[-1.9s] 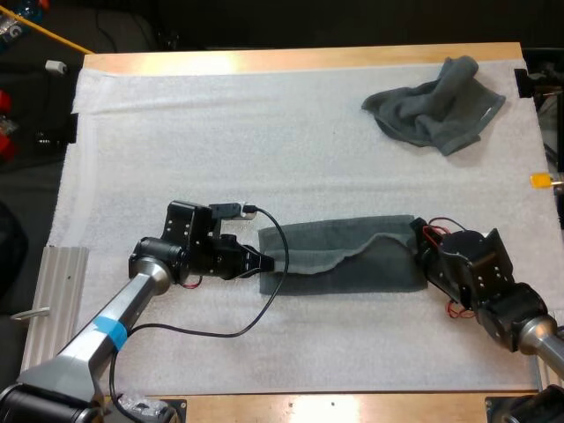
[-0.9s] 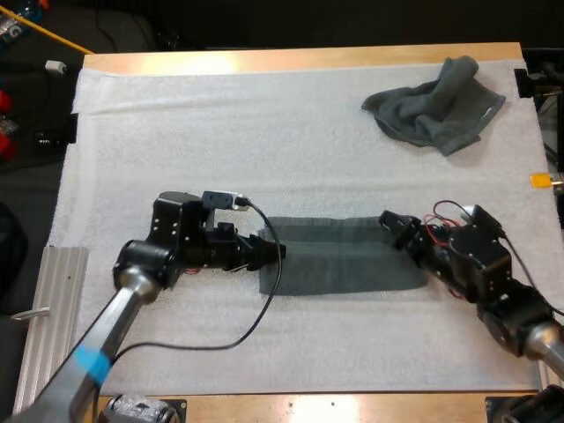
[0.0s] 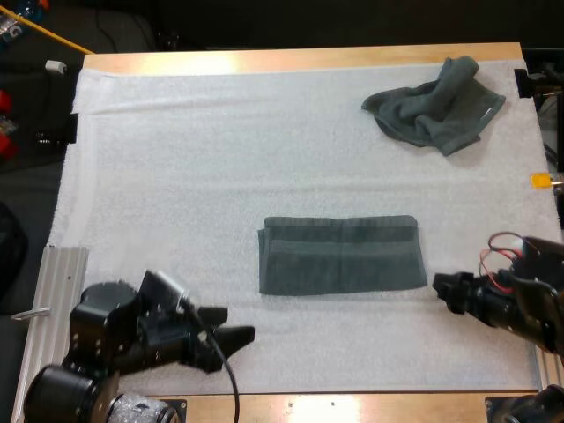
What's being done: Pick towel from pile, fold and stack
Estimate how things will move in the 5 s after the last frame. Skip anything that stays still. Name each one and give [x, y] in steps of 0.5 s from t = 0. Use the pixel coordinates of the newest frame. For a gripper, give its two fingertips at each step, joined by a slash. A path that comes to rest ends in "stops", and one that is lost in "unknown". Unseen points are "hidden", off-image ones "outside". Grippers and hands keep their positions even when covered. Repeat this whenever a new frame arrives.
dark gray towel: [341, 256] [341, 256] [341, 256] [341, 256] [341, 256] [341, 256] [381, 259] [404, 257] [380, 259] [375, 259] [375, 259]
robot's left gripper: [228, 318]/[252, 329] [219, 318]/[244, 329] [219, 318]/[244, 329] [219, 319]/[244, 330] [217, 329]/[243, 337] stops
robot's right gripper: [437, 281]/[473, 276] [448, 270]/[487, 265] [437, 243]/[471, 238] [435, 244]/[462, 241] [411, 249]/[434, 250] [385, 252]/[405, 251] [449, 256]/[450, 256] [462, 240]/[463, 240] [378, 255]/[378, 255] [343, 252]/[369, 249] [316, 266]/[347, 260]

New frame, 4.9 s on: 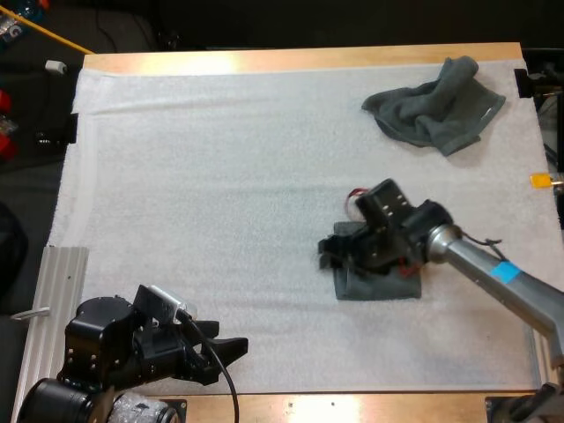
dark gray towel: [375, 259] [375, 259] [375, 259] [375, 259] [375, 259] [375, 259] [375, 259] [375, 259] [376, 259] [381, 258] [329, 251]
robot's left gripper: [220, 332]/[245, 341] [220, 331]/[245, 341] [220, 331]/[245, 341] [220, 331]/[245, 341] [217, 316]/[244, 321] [266, 278]/[291, 276] [328, 268]/[353, 258] [333, 277]/[358, 264] [343, 275]/[371, 262] [371, 273]/[393, 265] [316, 255]/[318, 255]
robot's right gripper: [325, 262]/[356, 256] [305, 277]/[335, 273] [315, 245]/[347, 233] [392, 263]/[431, 246] [432, 286]/[475, 267] [433, 288]/[475, 267] [434, 289]/[476, 268] [438, 295]/[480, 274] stops

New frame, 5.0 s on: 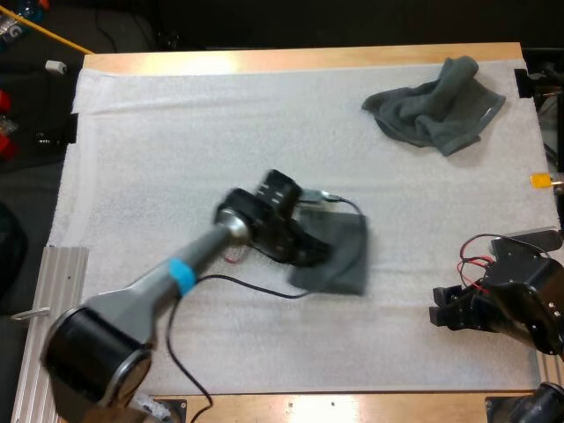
dark gray towel: [329, 251] [192, 237] [162, 242] [152, 247] stops
robot's left gripper: [316, 255]/[318, 255] [178, 235]/[180, 235] [141, 239]/[143, 239] [114, 239]/[151, 240] [135, 244]/[173, 241] [141, 257]/[176, 248] [143, 247]/[177, 236] [145, 204]/[178, 193] [142, 210]/[180, 206] [146, 218]/[185, 218] [139, 236]/[181, 238]
robot's right gripper: [438, 295]/[480, 274] [438, 295]/[480, 274] [410, 279]/[450, 260] [407, 280]/[446, 260] [407, 280]/[446, 260] [407, 280]/[446, 260] [407, 280]/[446, 261] [402, 260]/[441, 239] [425, 226]/[468, 211] [495, 228]/[545, 219] [538, 259]/outside

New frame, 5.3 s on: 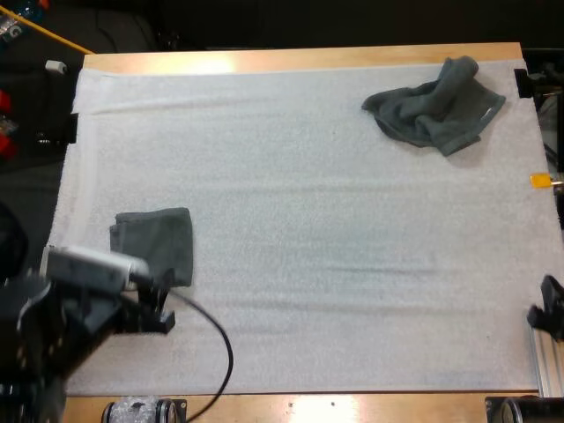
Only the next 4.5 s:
robot's left gripper: [123, 264]/[168, 268] [109, 330]/[159, 341] [112, 377]/[162, 387] [112, 359]/[162, 368] [114, 315]/[163, 324] [134, 308]/[178, 316] [135, 308]/[179, 316] [146, 309]/[189, 323] stops
robot's right gripper: [549, 287]/outside [562, 338]/outside outside outside [543, 308]/outside [530, 306]/outside [531, 305]/outside [528, 305]/outside [519, 307]/outside [519, 307]/outside

